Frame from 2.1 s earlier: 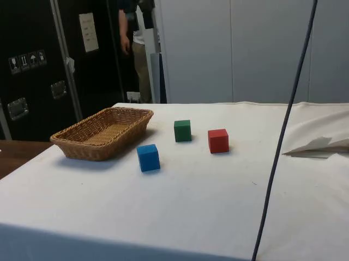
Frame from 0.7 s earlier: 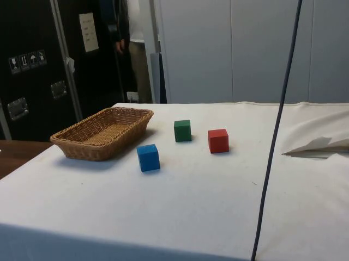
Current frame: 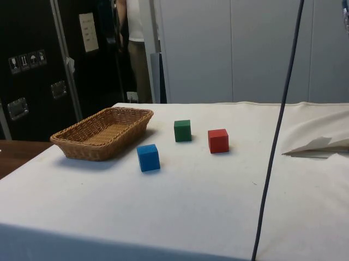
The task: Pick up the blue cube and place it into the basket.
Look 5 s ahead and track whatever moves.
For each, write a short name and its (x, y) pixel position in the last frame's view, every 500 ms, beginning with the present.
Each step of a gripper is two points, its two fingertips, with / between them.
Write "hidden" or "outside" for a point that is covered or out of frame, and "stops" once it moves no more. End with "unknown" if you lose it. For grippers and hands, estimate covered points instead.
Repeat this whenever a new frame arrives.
blue cube: (148, 158) (148, 158) (148, 158) (148, 158) (148, 158) (148, 158) (148, 158) (148, 158) (148, 158) (148, 157) (143, 144)
robot gripper: (111, 44)/(111, 47) (112, 67)/(112, 67) (122, 92)/(121, 87) (132, 116)/(130, 107) (141, 138)/(137, 126) (144, 152)/(140, 138) (145, 156)/(141, 141) (148, 159)/(144, 144) (151, 162)/(146, 147) (151, 163)/(147, 152) (146, 150)/(143, 139)

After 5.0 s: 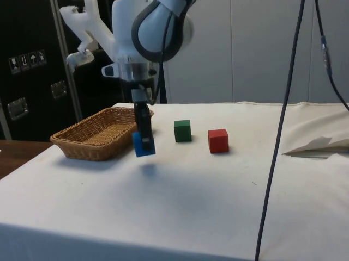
blue cube: (143, 144) (136, 124) (127, 105) (117, 105) (111, 106) (115, 109) (117, 111) (120, 110) (114, 112) (109, 118) (106, 127)
robot gripper: (146, 150)/(143, 139) (138, 129)/(136, 121) (128, 109)/(127, 103) (118, 109)/(118, 103) (111, 110)/(112, 104) (114, 113)/(117, 107) (116, 115)/(121, 108) (118, 114)/(124, 108) (112, 116)/(118, 109) (107, 121)/(113, 115) (104, 131)/(110, 124)

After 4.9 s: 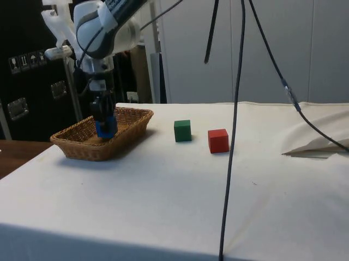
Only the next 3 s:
robot gripper: (104, 130)/(110, 123) (104, 133)/(110, 126) (103, 133)/(110, 125) (102, 132)/(112, 123) (99, 127)/(111, 118) (95, 109)/(107, 101) (93, 96)/(106, 90)

